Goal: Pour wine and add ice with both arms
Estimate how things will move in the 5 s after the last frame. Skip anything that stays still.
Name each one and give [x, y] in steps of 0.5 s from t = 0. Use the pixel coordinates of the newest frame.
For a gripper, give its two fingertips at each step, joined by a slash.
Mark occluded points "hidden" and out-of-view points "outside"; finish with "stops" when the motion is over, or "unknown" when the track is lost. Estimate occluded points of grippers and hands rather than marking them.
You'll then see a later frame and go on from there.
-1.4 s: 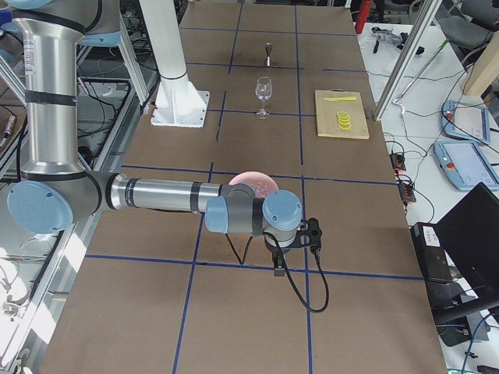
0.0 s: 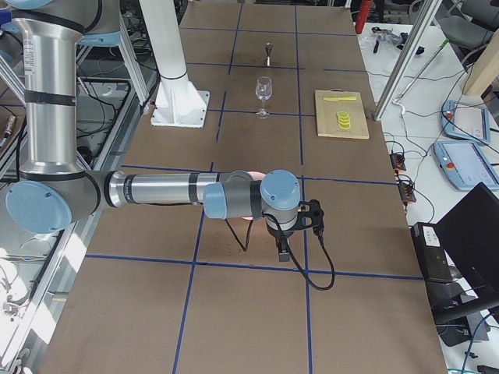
robot's left gripper: outside [272, 5]/[270, 10] [264, 17]/[263, 23] [255, 32]/[255, 38] [256, 37]/[257, 45] [260, 46]/[261, 55] [263, 49]/[264, 59] [265, 52]/[266, 61] [268, 52]/[270, 60] [270, 53]/[271, 60] [272, 55]/[273, 58]
robot's right gripper: [280, 226]/[283, 255] [277, 227]/[280, 256] [279, 225]/[280, 254] [280, 224]/[282, 252] [282, 222]/[282, 250] [284, 217]/[284, 245] [286, 215]/[286, 242] [286, 211]/[286, 239] [286, 210]/[286, 237] stops

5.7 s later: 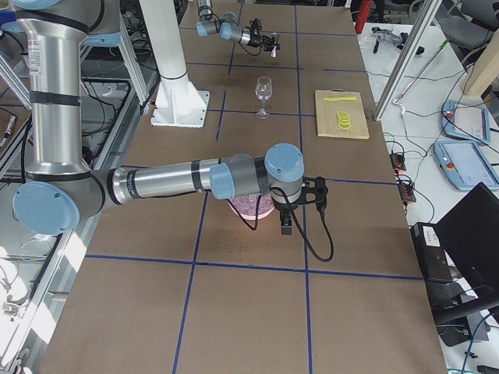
steel jigger: [274, 45] [278, 45] [278, 49] [277, 52] [276, 56] [272, 58] [266, 61] [264, 62] [264, 63] [266, 62] [268, 61]
robot's left gripper: [278, 47]/[279, 49] [284, 47]/[284, 49] [288, 48]/[287, 51] [286, 54]/[285, 57] [281, 60]/[280, 63] [279, 61]/[278, 65] [273, 64]/[271, 68] [271, 67]/[269, 71] [272, 66]/[270, 70] [274, 64]/[272, 68] [276, 63]/[275, 67]
robot's right gripper: [286, 201]/[287, 229] [286, 192]/[286, 218] [283, 181]/[282, 205] [280, 164]/[278, 188] [280, 158]/[278, 180] [273, 167]/[271, 188] [261, 175]/[259, 196] stops

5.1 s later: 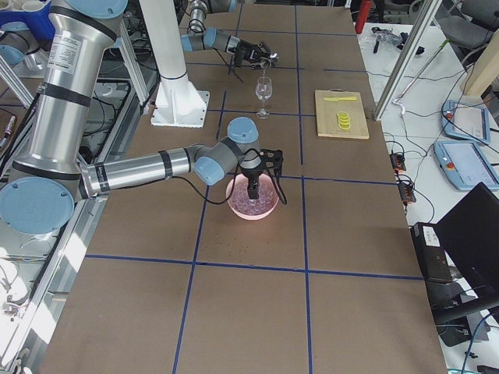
steel jigger: [269, 61] [270, 59] [272, 57] [273, 55] [275, 47] [277, 40] [278, 33] [278, 30] stops
robot's left gripper: [277, 62]/[275, 66] [278, 60]/[276, 64] [278, 60]/[276, 64] [281, 56]/[279, 59] [284, 46]/[283, 50] [285, 40]/[284, 44] [286, 35]/[285, 39] stops
robot's right gripper: [258, 176]/[256, 197] [258, 176]/[256, 197] [258, 176]/[256, 197] [257, 177]/[256, 198] [257, 178]/[255, 199] [255, 182]/[253, 202] [252, 187]/[249, 207] [251, 190]/[248, 207] [250, 191]/[248, 203] [250, 192]/[248, 204] [250, 195]/[248, 205]

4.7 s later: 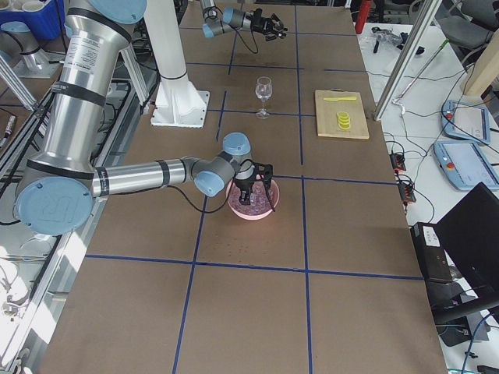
steel jigger: [278, 29] [278, 30] [278, 30] [278, 30] [278, 33] [278, 35] [278, 38] [276, 42] [275, 46] [273, 49] [271, 53]
clear ice cube: [253, 203] [253, 203] [255, 201] [258, 200] [264, 185] [271, 170] [277, 151] [284, 128] [290, 105] [287, 95] [283, 86]
robot's left gripper: [287, 32]/[286, 36] [287, 32]/[286, 36] [287, 32]/[286, 36] [287, 33]/[286, 37] [287, 35]/[285, 39] [285, 38]/[284, 41] [283, 42]/[282, 45] [281, 46]/[281, 48] [279, 49]/[278, 51] [275, 53]/[275, 55] [274, 55]/[274, 57]
robot's right gripper: [250, 193]/[248, 204] [250, 196]/[249, 205] [252, 199]/[251, 205] [256, 199]/[255, 203] [262, 187]/[262, 192] [269, 169]/[269, 174] [278, 148]/[278, 154] [287, 125]/[287, 130] [287, 104]/[288, 109] [282, 93]/[284, 98] [279, 86]/[281, 90]

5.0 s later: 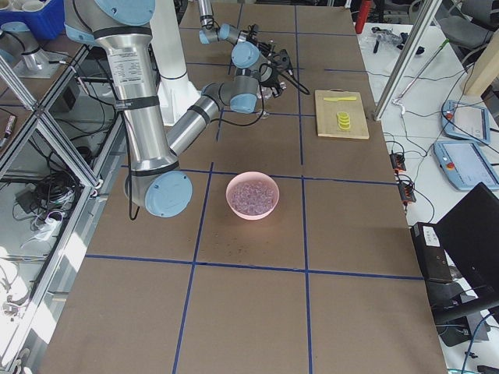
clear ice cube: [283, 86] [282, 82] [282, 79] [281, 73] [278, 71] [273, 71] [267, 72] [264, 75] [262, 79] [262, 84] [263, 92]
robot's left gripper: [274, 55]/[274, 57] [274, 55]/[274, 58] [274, 53]/[273, 59] [271, 53]/[269, 61] [267, 52]/[263, 60] [260, 48]/[256, 55] [253, 48]/[249, 53] [249, 45]/[245, 51] [248, 44]/[244, 49] [247, 42]/[243, 47] [247, 36]/[243, 41]
robot's right gripper: [279, 86]/[281, 90] [278, 83]/[280, 87] [278, 79]/[280, 83] [278, 74]/[280, 78] [275, 71]/[276, 76] [271, 71]/[273, 75] [263, 73]/[265, 77] [258, 75]/[260, 79] [258, 76]/[259, 80] [256, 71]/[261, 83] [254, 69]/[260, 84]

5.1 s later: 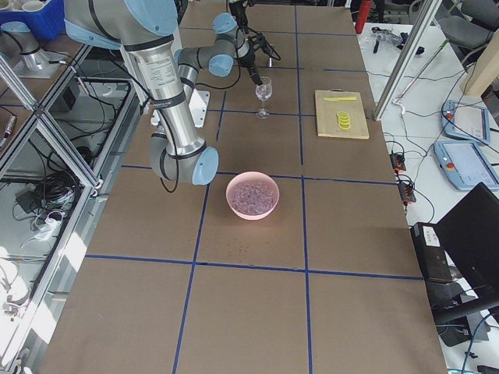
robot's left gripper: [247, 35]/[243, 40] [269, 22]/[264, 29] [290, 13]/[285, 21] [297, 4]/[293, 11] outside/[290, 4] outside/[282, 4] outside stops
robot's right gripper: [256, 70]/[261, 84] [268, 80]/[272, 95] [284, 114]/[290, 128] [302, 160]/[312, 179] [292, 203]/[299, 226] [282, 225]/[285, 251] [280, 231]/[280, 259] [276, 240]/[277, 269] [276, 244]/[278, 273] [280, 243]/[282, 271] [284, 239]/[285, 267]

